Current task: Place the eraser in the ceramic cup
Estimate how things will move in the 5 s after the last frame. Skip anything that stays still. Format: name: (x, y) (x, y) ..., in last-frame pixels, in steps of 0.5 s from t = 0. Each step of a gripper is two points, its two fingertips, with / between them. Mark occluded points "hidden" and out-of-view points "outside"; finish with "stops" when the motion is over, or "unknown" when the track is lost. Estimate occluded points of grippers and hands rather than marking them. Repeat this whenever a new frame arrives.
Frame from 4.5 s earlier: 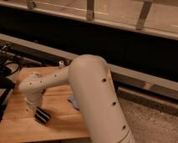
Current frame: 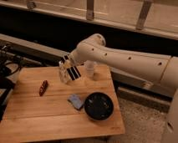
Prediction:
black and white striped eraser: (71, 68) (72, 67) (77, 60) (80, 56) (82, 57) (84, 57) (86, 55) (87, 54) (89, 53) (91, 51) (92, 54)
robot's right gripper: (68, 65)/(70, 64) (70, 65)/(72, 64) (75, 58)/(77, 57) (79, 53)/(81, 52) (81, 54)/(82, 54) (81, 53)/(82, 52) (84, 48)/(86, 47) (88, 46)/(90, 45) (87, 47)/(93, 46) (91, 48)/(92, 48) (87, 50)/(97, 50)

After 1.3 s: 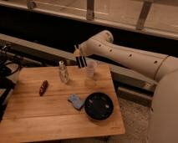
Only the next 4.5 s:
black and white striped eraser: (80, 56) (81, 57) (83, 57) (85, 56) (87, 55) (89, 53) (90, 52) (92, 52) (92, 56) (93, 58)
robot's right gripper: (78, 54)/(79, 53) (79, 54)/(81, 54) (81, 55)/(82, 54) (83, 49)/(85, 49) (86, 46)/(88, 46) (87, 47)/(93, 46) (90, 47)/(92, 47) (89, 49)/(95, 49) (86, 53)/(100, 53) (86, 56)/(100, 56)

